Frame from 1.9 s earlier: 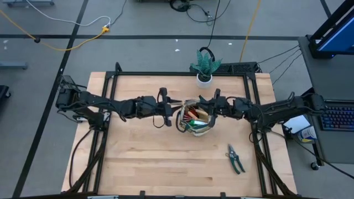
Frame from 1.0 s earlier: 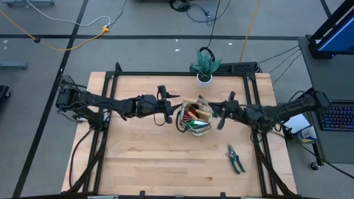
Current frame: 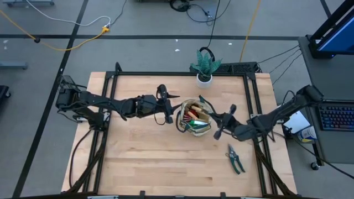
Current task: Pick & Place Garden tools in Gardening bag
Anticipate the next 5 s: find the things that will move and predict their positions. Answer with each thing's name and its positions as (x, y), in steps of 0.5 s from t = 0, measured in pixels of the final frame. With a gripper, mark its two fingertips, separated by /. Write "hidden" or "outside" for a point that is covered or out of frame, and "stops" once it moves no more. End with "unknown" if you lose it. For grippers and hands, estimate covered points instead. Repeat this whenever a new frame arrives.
robot's right gripper: (210, 114)/(210, 114) (204, 117)/(204, 117) (201, 119)/(202, 119) (201, 121)/(203, 116) (204, 119)/(206, 113) (208, 138)/(208, 132) (215, 144)/(215, 139) (231, 154)/(233, 150) (240, 161)/(244, 159) (239, 164)/(243, 162) (239, 165)/(242, 163)

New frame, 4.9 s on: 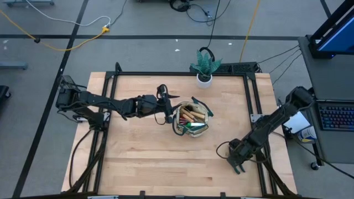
green-handled pruning shears: (235, 159) (236, 159) (230, 156) (222, 148) (215, 139) (210, 126) (204, 111) (199, 97) (196, 105) (199, 110) (198, 113)
robot's right gripper: (239, 165)/(242, 162) (239, 164)/(240, 163) (234, 161)/(235, 160) (226, 153)/(226, 152) (218, 143)/(218, 142) (211, 129)/(212, 128) (206, 111)/(207, 110) (200, 96)/(200, 95) (199, 106)/(200, 105) (203, 114)/(204, 113) (203, 116)/(203, 115)

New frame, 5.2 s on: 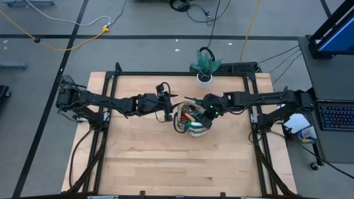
robot's left gripper: (178, 95)/(180, 102) (179, 98)/(180, 105) (183, 117)/(180, 124) (184, 120)/(182, 127) (185, 123)/(184, 125) (187, 121)/(187, 122) (186, 121)/(186, 121) (186, 120)/(185, 123) (184, 118)/(182, 127) (172, 112)/(172, 117) (147, 98)/(147, 98)
robot's right gripper: (203, 116)/(203, 115) (203, 114)/(204, 112) (203, 112)/(205, 108) (210, 109)/(213, 105) (206, 110)/(208, 108) (203, 107)/(204, 107) (203, 111)/(203, 111) (202, 113)/(202, 111) (202, 112)/(204, 108) (206, 105)/(207, 101) (213, 101)/(213, 101)

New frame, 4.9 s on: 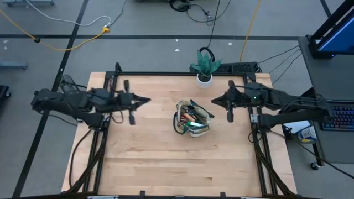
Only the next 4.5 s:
robot's left gripper: (152, 99)/(153, 100) (131, 95)/(131, 95) (122, 100)/(122, 100) (128, 111)/(128, 111) (133, 115)/(133, 115) (135, 115)/(135, 115) (138, 117)/(138, 118) stops
robot's right gripper: (211, 102)/(211, 101) (216, 101)/(216, 101) (221, 105)/(221, 105) (222, 108)/(222, 108) (222, 112)/(222, 112) stops

